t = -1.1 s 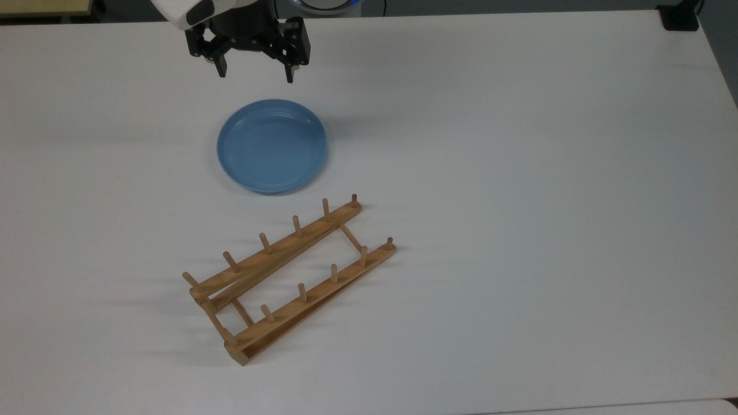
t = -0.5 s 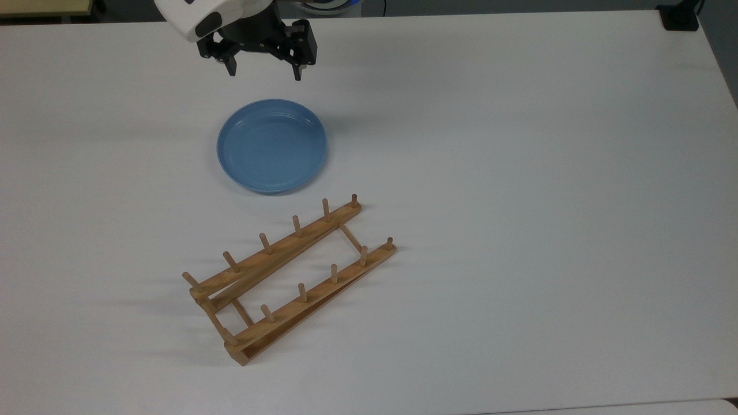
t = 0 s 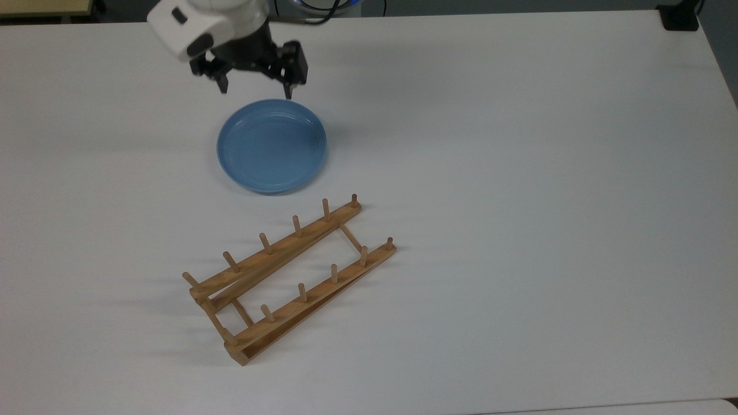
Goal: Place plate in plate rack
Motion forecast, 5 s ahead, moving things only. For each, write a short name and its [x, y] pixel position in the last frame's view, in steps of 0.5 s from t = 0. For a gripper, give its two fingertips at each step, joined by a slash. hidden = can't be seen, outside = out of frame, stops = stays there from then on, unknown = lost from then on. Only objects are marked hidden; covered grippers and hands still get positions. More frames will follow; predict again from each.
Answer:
blue plate: [272, 146] [272, 146] [272, 146] [272, 146] [274, 147] [273, 152] [221, 168] [148, 191] [154, 215] [161, 226] [181, 243]
gripper: [228, 89]/[287, 94] [198, 135]/[252, 132] [196, 164]/[241, 154] [218, 172]/[246, 163] [229, 170]/[236, 167] [227, 169]/[232, 167] [147, 153]/[151, 152] [69, 169]/[74, 169] [75, 179]/[80, 180] [80, 173]/[86, 175] [115, 195]/[120, 197]

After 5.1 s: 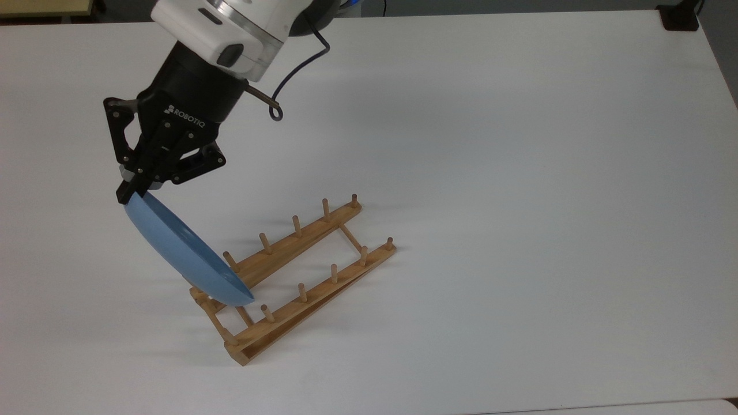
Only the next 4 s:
blue plate: [188, 249] [193, 258] [198, 267] [206, 274] [211, 278] [220, 285] [227, 289] stops
gripper: [121, 200]/[126, 201] [125, 204]/[130, 206] [139, 224]/[143, 225] [149, 234]/[153, 235] [157, 242]/[161, 243] [171, 250]/[175, 251] [172, 243]/[226, 259] [265, 224]/[335, 248] [311, 122]/[374, 133]

